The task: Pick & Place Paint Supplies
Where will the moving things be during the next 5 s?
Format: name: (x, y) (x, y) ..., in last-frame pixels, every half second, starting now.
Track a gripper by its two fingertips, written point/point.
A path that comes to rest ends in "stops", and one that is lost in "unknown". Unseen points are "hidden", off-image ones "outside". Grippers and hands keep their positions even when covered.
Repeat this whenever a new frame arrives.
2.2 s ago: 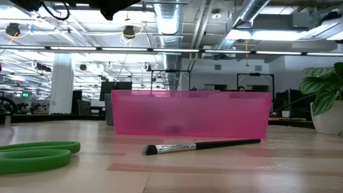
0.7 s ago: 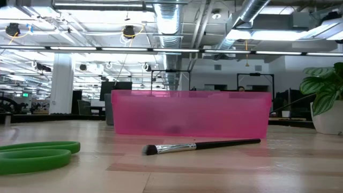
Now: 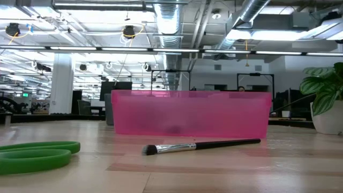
green-handled scissors: (28, 157) (28, 157) (28, 157) (28, 157) (28, 157) (28, 157) (28, 157) (28, 157) (25, 153) (22, 150) (24, 125)
robot's left gripper: outside outside (69, 24)/(29, 10) (76, 91)/(34, 83) (29, 95)/outside (37, 119)/outside (37, 125)/(16, 127) (29, 128)/(15, 127) (17, 155)/(9, 157) (19, 168)/(18, 168) (52, 122)/(52, 122)

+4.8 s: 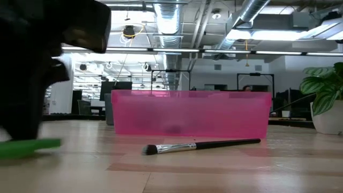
green-handled scissors: (20, 148) (30, 93) (49, 68) (106, 83) (129, 78) (140, 84) hidden hidden hidden hidden hidden
robot's left gripper: (36, 147)/(36, 147) (47, 97)/(47, 97) (75, 69)/(75, 69) (110, 79)/(110, 79) (139, 72)/(139, 72) (137, 76)/(137, 76) (140, 100)/(140, 100) (139, 104)/(139, 104) (138, 104)/(139, 104) (137, 104)/(140, 104) (141, 87)/(144, 87)

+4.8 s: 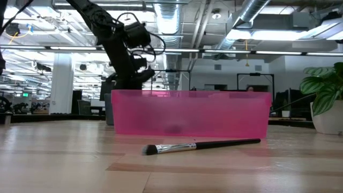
black-handled paintbrush: (200, 146) (200, 146) (200, 146) (200, 146) (200, 146) (200, 146) (200, 146) (200, 146) (202, 146) (218, 147) (192, 135)
robot's left gripper: (138, 99)/(141, 100) (147, 49)/(147, 46) outside outside (129, 52)/(119, 47) (130, 120)/(128, 122) (142, 131)/(144, 131) (154, 132)/(157, 132) (155, 158)/(157, 160) (145, 169)/(145, 170) (118, 149)/(118, 149)

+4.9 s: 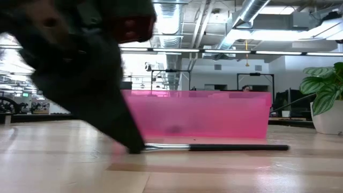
black-handled paintbrush: (209, 147) (147, 101) (85, 55) (105, 36) (146, 24) (172, 44) (187, 81) (191, 87) (194, 83) (199, 78) hidden
robot's left gripper: (134, 155)/(134, 155) (78, 107)/(78, 107) (12, 53)/(12, 53) (49, 39)/(49, 39) (114, 25)/(114, 25) (145, 57)/(145, 57) (156, 86)/(156, 86) (157, 95)/(157, 95) (159, 92)/(159, 92) (167, 82)/(167, 82) (175, 94)/(175, 94)

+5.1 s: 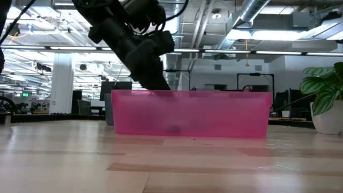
robot's left gripper: (174, 99)/(174, 99) (166, 107)/(166, 107) (161, 111)/(161, 111) (157, 113)/(157, 113) (157, 113)/(157, 113) (158, 113)/(158, 113) (167, 98)/(167, 97) (166, 45)/(166, 44) (118, 28)/(118, 28) (102, 39)/(101, 39) (97, 53)/(97, 53)

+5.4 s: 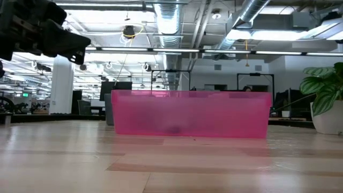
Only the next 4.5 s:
robot's left gripper: (90, 41)/(90, 41) (88, 52)/(88, 52) (90, 58)/(90, 58) (91, 55)/(91, 55) stops
robot's right gripper: outside outside outside outside outside outside (221, 23)/(213, 29) (249, 45)/(241, 50) (256, 53)/(249, 59) (257, 45)/(250, 52)

